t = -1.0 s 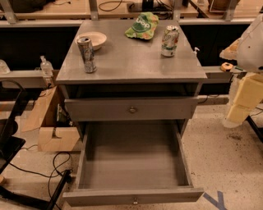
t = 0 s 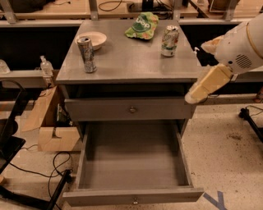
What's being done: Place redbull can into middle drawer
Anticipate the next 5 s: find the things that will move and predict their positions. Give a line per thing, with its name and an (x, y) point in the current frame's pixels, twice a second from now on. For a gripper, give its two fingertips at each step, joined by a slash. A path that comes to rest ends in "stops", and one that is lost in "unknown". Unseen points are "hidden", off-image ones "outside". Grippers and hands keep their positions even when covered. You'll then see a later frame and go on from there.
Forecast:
robot gripper with yellow fingers: (187, 99)/(202, 46) (166, 85)/(190, 38) (157, 70)/(187, 26) (139, 58)/(170, 20) (120, 47)/(149, 15) (101, 48)/(129, 22) (87, 53)/(113, 31) (80, 59)/(101, 34) (76, 61)/(92, 41) (78, 56)/(85, 45) (78, 54)/(85, 45)

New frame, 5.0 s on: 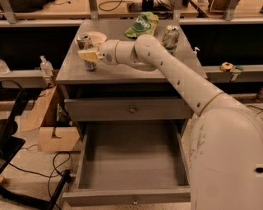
silver and blue Red Bull can: (87, 52) (87, 48) (90, 51) (94, 71) (103, 117) (106, 141) (109, 148) (111, 147) (111, 149) (112, 152) (112, 153)
robot gripper with yellow fingers: (78, 54)/(85, 45) (78, 50)/(84, 40) (80, 54)/(87, 42) (84, 74)/(92, 62) (94, 121)/(101, 108) (99, 146)/(105, 133) (102, 153)/(108, 141) (105, 152)/(110, 140) (106, 154)/(109, 142) (107, 158)/(110, 146) (107, 159)/(110, 147)

